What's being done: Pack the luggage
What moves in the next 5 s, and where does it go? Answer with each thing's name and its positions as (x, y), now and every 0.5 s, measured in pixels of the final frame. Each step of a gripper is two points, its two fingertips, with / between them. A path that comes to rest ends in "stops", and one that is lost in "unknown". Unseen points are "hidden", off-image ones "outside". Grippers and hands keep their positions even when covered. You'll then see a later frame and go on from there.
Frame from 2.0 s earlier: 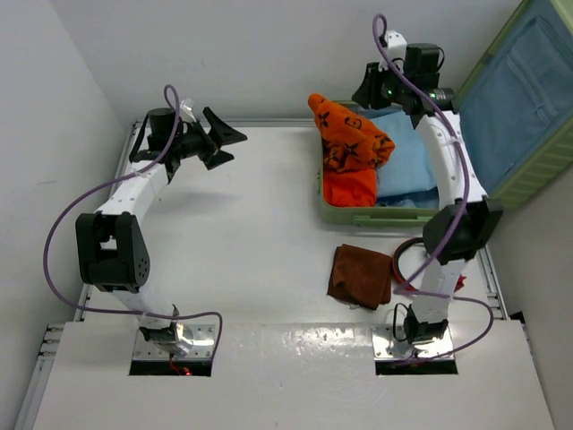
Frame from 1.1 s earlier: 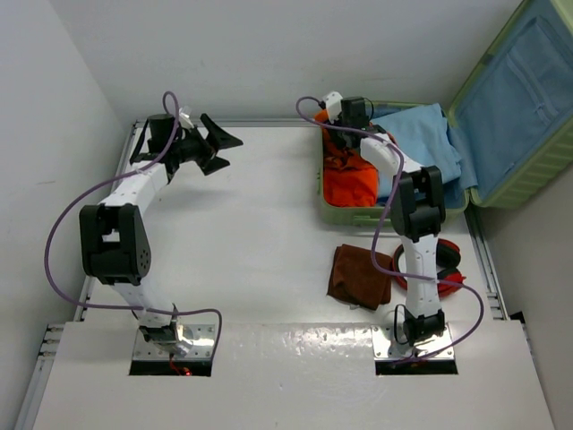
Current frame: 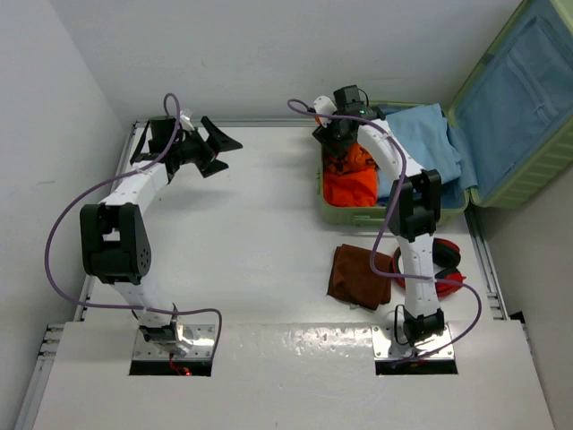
robot's left gripper: (227, 163)/(239, 144) (228, 163)/(240, 145) (228, 165)/(241, 147) (228, 166)/(240, 148) (228, 168)/(240, 150) (227, 167)/(239, 149) (220, 167)/(231, 149) (220, 170)/(232, 152) (218, 161)/(233, 146) (212, 164)/(236, 165) (207, 168)/(233, 172)
robot's right gripper: (333, 152)/(345, 140) (338, 96)/(352, 90) (325, 116)/(334, 114) (332, 131)/(339, 128) (331, 139)/(345, 130) (342, 93)/(354, 87) (330, 121)/(337, 118) (329, 130)/(340, 121) (343, 85)/(363, 73) (366, 214)/(381, 198) (361, 289)/(372, 263)

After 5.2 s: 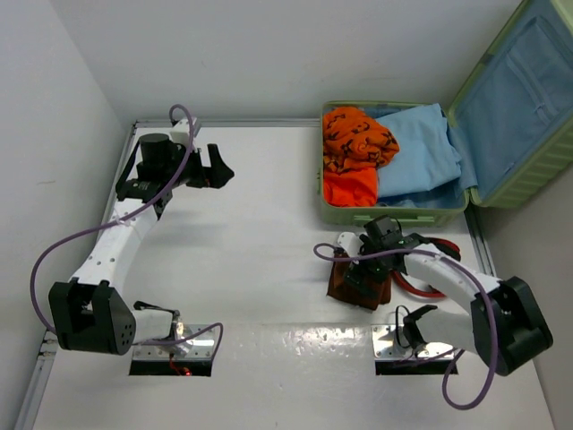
brown towel: (360, 277) (352, 268) (366, 214) (416, 104) (409, 132) stops
red and black headphones: (428, 267) (428, 267) (428, 267) (428, 267) (428, 267) (428, 267) (431, 268) (434, 267) (437, 266) (429, 256) (420, 230)
robot's right gripper: (360, 292)/(371, 266) (357, 274)/(357, 274) (353, 215)/(354, 213) (437, 89)/(440, 88) (399, 142)/(414, 138) (421, 137)/(442, 127) (385, 293)/(398, 279) (386, 281)/(401, 266) (392, 272)/(408, 259) (403, 283)/(408, 279) (375, 245)/(376, 245)

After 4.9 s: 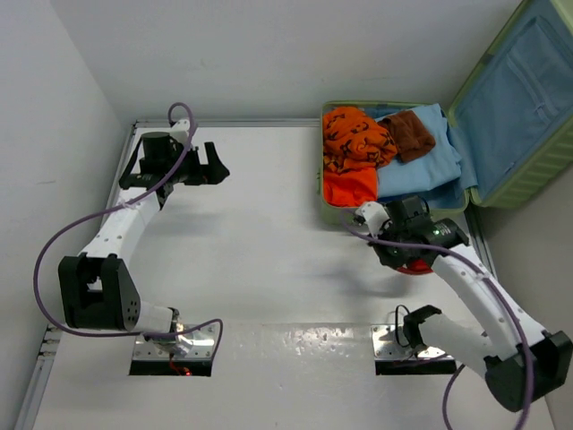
red and black headphones: (421, 246) (416, 178) (410, 181) (409, 182) (409, 182) (409, 182) (409, 182) hidden hidden hidden hidden
green hard-shell suitcase: (455, 133) (455, 133) (455, 133) (455, 133) (455, 133) (448, 133) (423, 136) (397, 150) stops
robot's left gripper: (202, 170)/(227, 171) (208, 172)/(233, 173) (205, 170)/(231, 170) (207, 164)/(232, 164) (206, 163)/(231, 163) (206, 163)/(231, 163) (210, 167)/(234, 166) (226, 185)/(246, 182) (271, 194)/(282, 192) (293, 190)/(302, 195) (343, 218)/(342, 237)
robot's right gripper: (383, 259)/(383, 258) (385, 195)/(385, 194) (382, 192)/(403, 173) (437, 81)/(473, 57) (544, 57)/(571, 33) outside (309, 184)/(312, 147) (322, 156)/(346, 125) (470, 141)/(495, 140) (496, 186)/(510, 188) (477, 217)/(493, 221)

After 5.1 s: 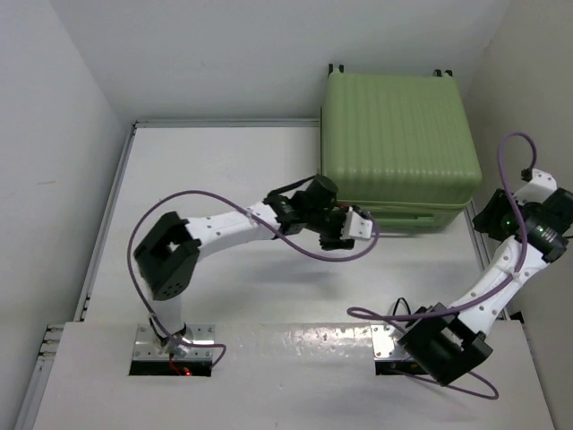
green hard-shell suitcase: (397, 150) (397, 150) (397, 150) (398, 149) (394, 148) (362, 151) (331, 155) stops
robot's left gripper: (354, 228)/(351, 246) (369, 227)/(365, 242) (392, 211)/(389, 228) (394, 215)/(392, 230) (386, 217)/(386, 219) (315, 219)/(316, 221) (298, 224)/(299, 227) stops
robot's right gripper: (477, 219)/(492, 224) (478, 209)/(491, 215) (478, 211)/(490, 217) (480, 213)/(492, 219) (480, 213)/(492, 218) (462, 220)/(474, 223) (397, 247)/(407, 242) (397, 235)/(404, 229) (390, 224)/(394, 215) (386, 214)/(389, 206) (385, 215)/(385, 215)

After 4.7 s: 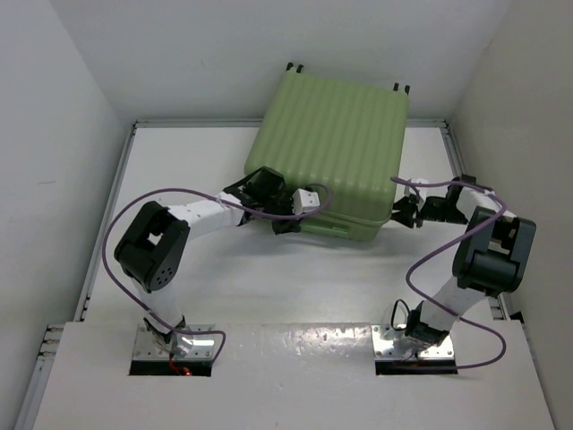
green hard-shell suitcase: (329, 155) (329, 156) (328, 156) (326, 156) (313, 155) (291, 155) stops
robot's left gripper: (297, 226)/(297, 229) (297, 226)/(298, 229) (299, 230)/(300, 233) (300, 232)/(301, 235) (295, 230)/(296, 233) (286, 230)/(288, 232) (284, 230)/(286, 232) (283, 230)/(285, 233) (290, 233)/(292, 235) (292, 231)/(294, 235) (278, 229)/(289, 254)
robot's right gripper: (384, 216)/(386, 210) (385, 221)/(385, 221) (373, 235)/(373, 235) (342, 231)/(342, 231) (328, 225)/(328, 225) (316, 219)/(316, 219) (312, 219)/(312, 219) (313, 221)/(313, 221) (296, 226)/(296, 226) (266, 240)/(266, 240) (314, 257)/(319, 248)

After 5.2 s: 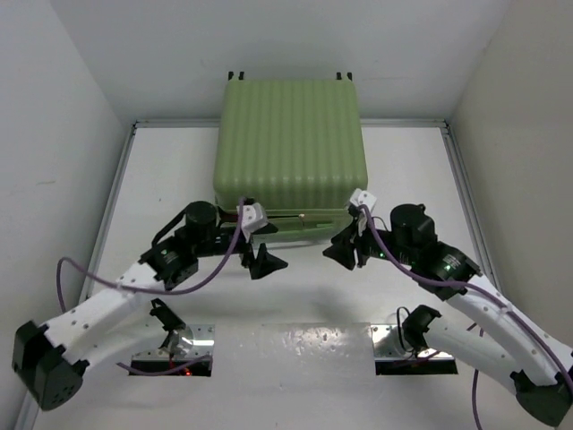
green hard-shell suitcase: (290, 158) (290, 158) (290, 158) (303, 158) (282, 161) (277, 158) (271, 155) (275, 156) (287, 170) (291, 179) (292, 182)
robot's left gripper: (277, 229)/(286, 260) (183, 133)/(188, 133) (207, 138)/(210, 137) (234, 135)/(246, 133) (114, 140)/(134, 121) (152, 218)/(169, 196) (171, 190)/(188, 176) (165, 182)/(184, 170) (187, 175)/(206, 163) (185, 185)/(206, 174) (186, 187)/(207, 177)
robot's right gripper: (323, 249)/(329, 239) (397, 138)/(405, 139) (380, 150)/(385, 152) (371, 196)/(374, 197) (297, 250)/(300, 247) (308, 207)/(313, 200) (405, 131)/(413, 134) (351, 145)/(356, 149) (349, 176)/(351, 178) (376, 154)/(387, 157) (370, 114)/(370, 114)

